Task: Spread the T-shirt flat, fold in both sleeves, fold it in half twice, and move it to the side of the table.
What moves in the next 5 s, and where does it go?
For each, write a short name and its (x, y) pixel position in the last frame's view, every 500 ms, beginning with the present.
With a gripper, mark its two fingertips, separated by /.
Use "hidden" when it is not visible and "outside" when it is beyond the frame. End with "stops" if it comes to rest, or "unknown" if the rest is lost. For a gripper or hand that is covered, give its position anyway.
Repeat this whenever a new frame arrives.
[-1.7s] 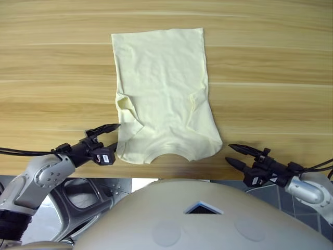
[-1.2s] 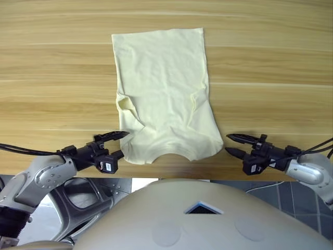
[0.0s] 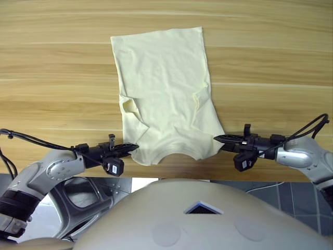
pale yellow T-shirt: (167, 96) (168, 97) (169, 97) (168, 80) (165, 71) (161, 70) (157, 69) (170, 73) (195, 79) (210, 83) (210, 83)
left gripper: (139, 146)/(137, 147) (140, 145)/(138, 147) (141, 144)/(139, 146) (135, 81)/(134, 85) (119, 40)/(114, 44) (97, 23)/(84, 26) (75, 7)/(53, 8) (76, 1)/(51, 1) (93, 3)/(67, 2) (112, 4)/(85, 1) (135, 4)/(107, 0)
right gripper: (213, 138)/(216, 144) (218, 132)/(220, 137) (222, 125)/(223, 130) (211, 70)/(211, 75) (191, 47)/(191, 55) (167, 53)/(168, 65) (143, 59)/(146, 75) (171, 48)/(169, 65) (234, 24)/(222, 42) (251, 17)/(238, 35) (199, 35)/(201, 52)

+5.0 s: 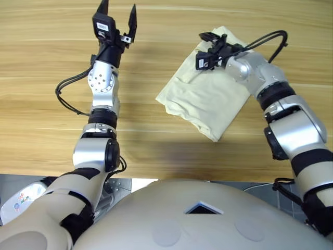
pale yellow T-shirt: (210, 83) (204, 89) (198, 94) (193, 99) (193, 99) (192, 99) (192, 99) (193, 100) (189, 112) (182, 100) (175, 84)
left gripper: (135, 4)/(107, 0) (124, 3)/(93, 0) (113, 2)/(79, 0) (112, 26)/(83, 28) (146, 125)/(146, 141) (164, 125)/(159, 140) (171, 129)/(166, 142) (173, 135)/(171, 140) (170, 151)/(168, 154) (161, 121)/(161, 125) (148, 84)/(149, 89)
right gripper: (199, 35)/(201, 52) (211, 22)/(199, 37) (223, 10)/(196, 23) (234, 22)/(203, 33) (237, 112)/(233, 123) (226, 120)/(228, 132) (224, 126)/(225, 139) (220, 134)/(222, 139) (215, 149)/(217, 152) (213, 117)/(214, 123) (209, 79)/(207, 88)

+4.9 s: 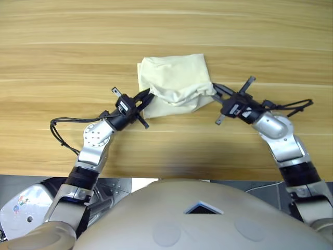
pale yellow T-shirt: (175, 85) (176, 77) (176, 68) (177, 62) (178, 60) (178, 60) (181, 60) (187, 67) (192, 84) (195, 94) (202, 96)
left gripper: (152, 87)/(155, 93) (131, 69)/(128, 76) (110, 51)/(101, 59) (96, 43)/(84, 52) (92, 48)/(81, 58) (92, 49)/(81, 60) (96, 50)/(85, 60) (97, 51)/(86, 62) (91, 54)/(81, 64) (86, 59)/(75, 69) (83, 61)/(73, 71)
right gripper: (212, 83)/(211, 92) (199, 61)/(194, 74) (186, 39)/(177, 56) (187, 24)/(174, 42) (207, 20)/(192, 33) (218, 10)/(202, 20) (218, 18)/(203, 28) (222, 54)/(206, 63) (213, 83)/(197, 91) (178, 92)/(167, 106) (175, 87)/(163, 103)

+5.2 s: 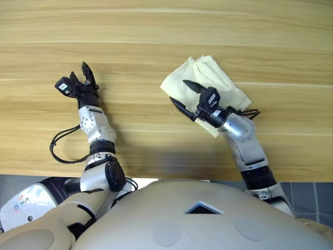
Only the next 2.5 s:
pale yellow T-shirt: (206, 94) (210, 85) (303, 86) (315, 102) (317, 103) (318, 103)
left gripper: (83, 61)/(72, 71) (82, 63)/(70, 72) (55, 74)/(46, 86) (16, 105)/(9, 119) (58, 81)/(45, 91) (84, 67)/(67, 74)
right gripper: (183, 80)/(169, 96) (200, 67)/(187, 79) (315, 66)/(300, 69) (332, 37)/(323, 43) (232, 41)/(218, 51) (171, 44)/(156, 56)

